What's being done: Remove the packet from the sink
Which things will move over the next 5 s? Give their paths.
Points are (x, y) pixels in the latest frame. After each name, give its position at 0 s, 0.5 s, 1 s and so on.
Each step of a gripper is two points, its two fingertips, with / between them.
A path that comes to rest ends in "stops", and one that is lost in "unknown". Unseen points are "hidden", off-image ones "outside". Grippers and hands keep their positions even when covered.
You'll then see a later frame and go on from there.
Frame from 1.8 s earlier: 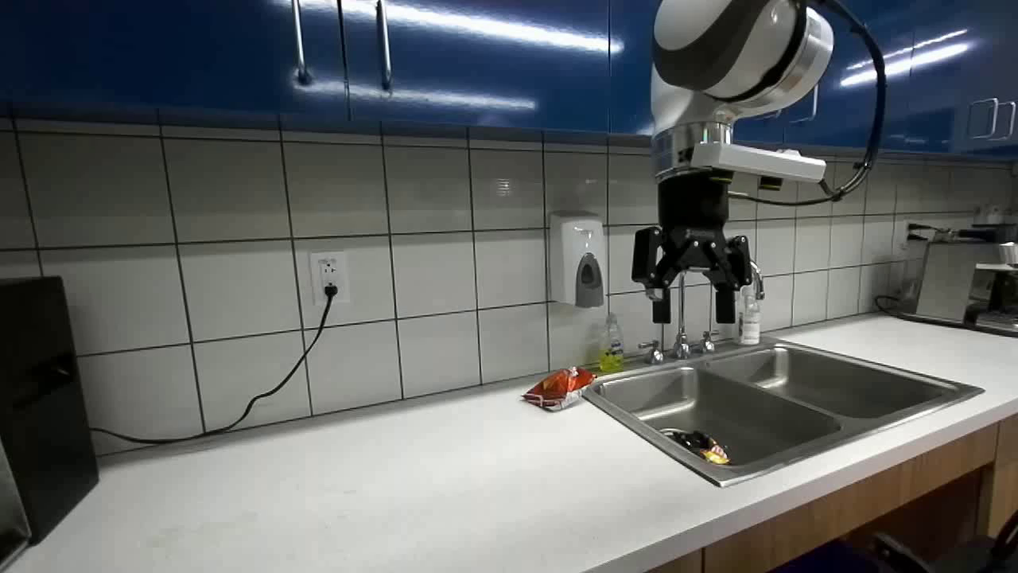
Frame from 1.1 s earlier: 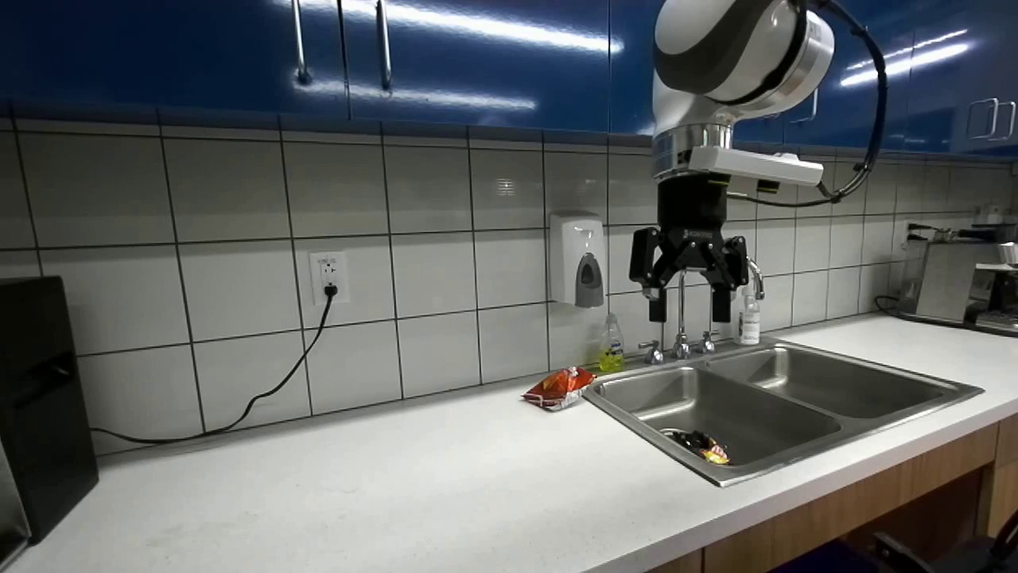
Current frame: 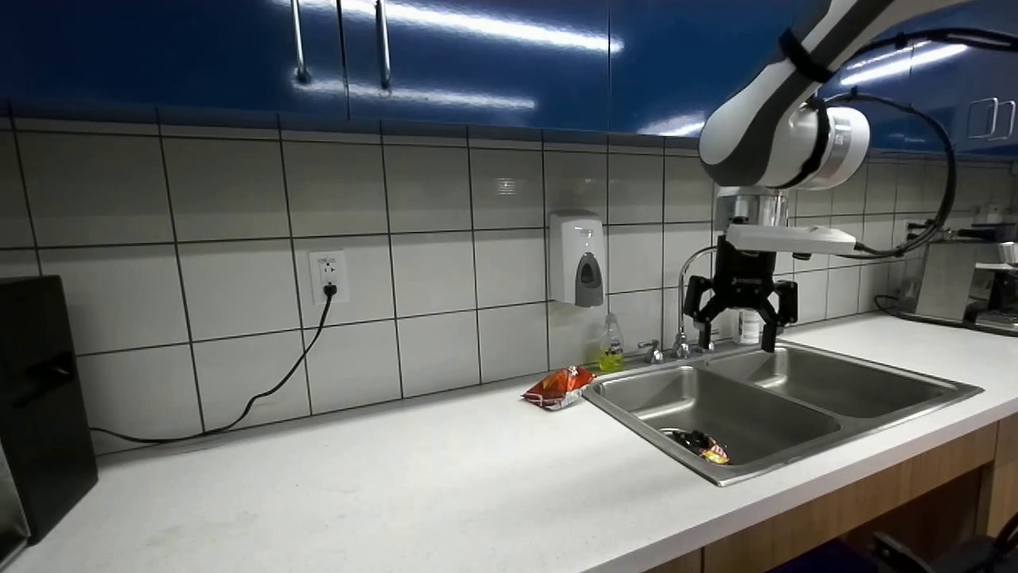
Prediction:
gripper: (764, 350)/(707, 348) (773, 362)/(719, 359) (769, 369)/(719, 368) (753, 393)/(707, 393) (738, 420)/(694, 420) (732, 429)/(689, 430) (729, 440)/(686, 441) (720, 447)/(686, 447) (704, 452)/(694, 452) (697, 451)/(695, 451) (696, 451)/(695, 451)

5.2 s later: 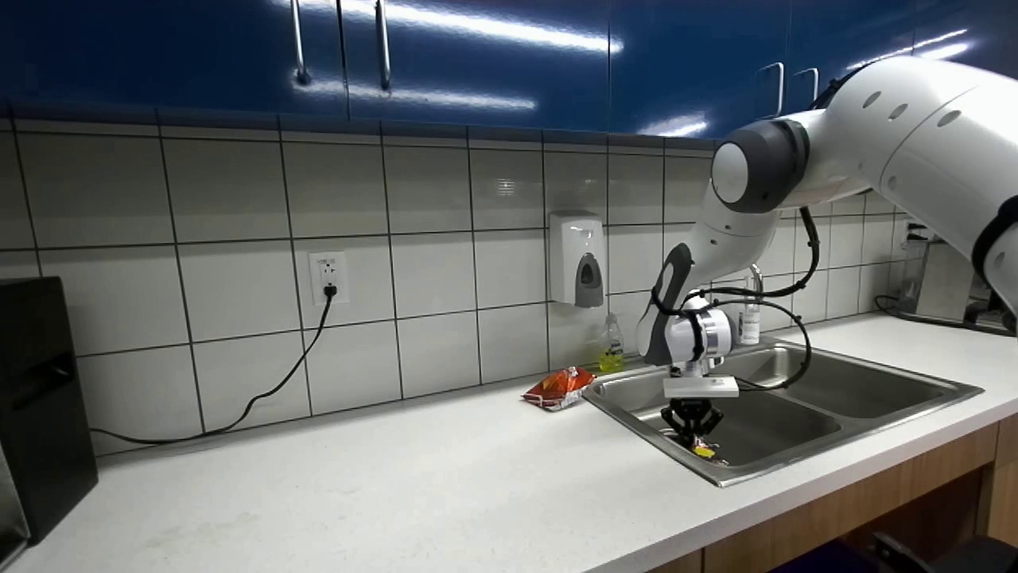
black snack packet: (697, 450) (689, 442) (683, 421) (676, 402) (661, 407) (647, 411) (635, 421) (630, 438) (624, 455) (621, 465) (621, 465)
gripper: (695, 450)/(694, 451) (686, 443)/(685, 443) (676, 417)/(675, 417) (675, 389)/(674, 389) (680, 374)/(679, 374) (657, 388)/(656, 388) (616, 422)/(615, 422) (610, 456)/(610, 456) (613, 454)/(601, 459) (615, 428)/(578, 442) (618, 403)/(573, 418)

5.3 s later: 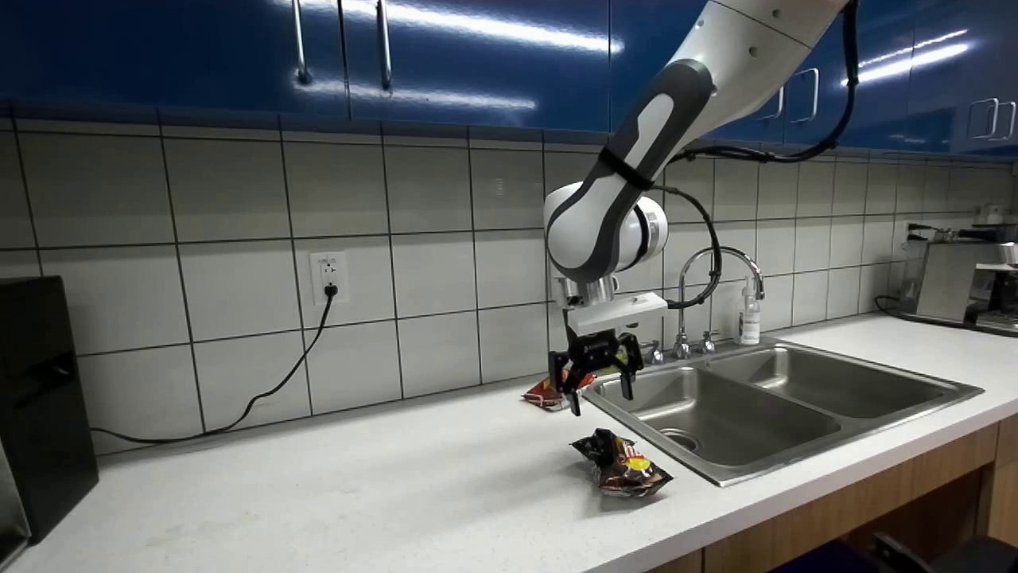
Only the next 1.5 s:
gripper: (625, 397)/(579, 413) (653, 387)/(602, 405) (679, 381)/(624, 400) (685, 380)/(628, 399)

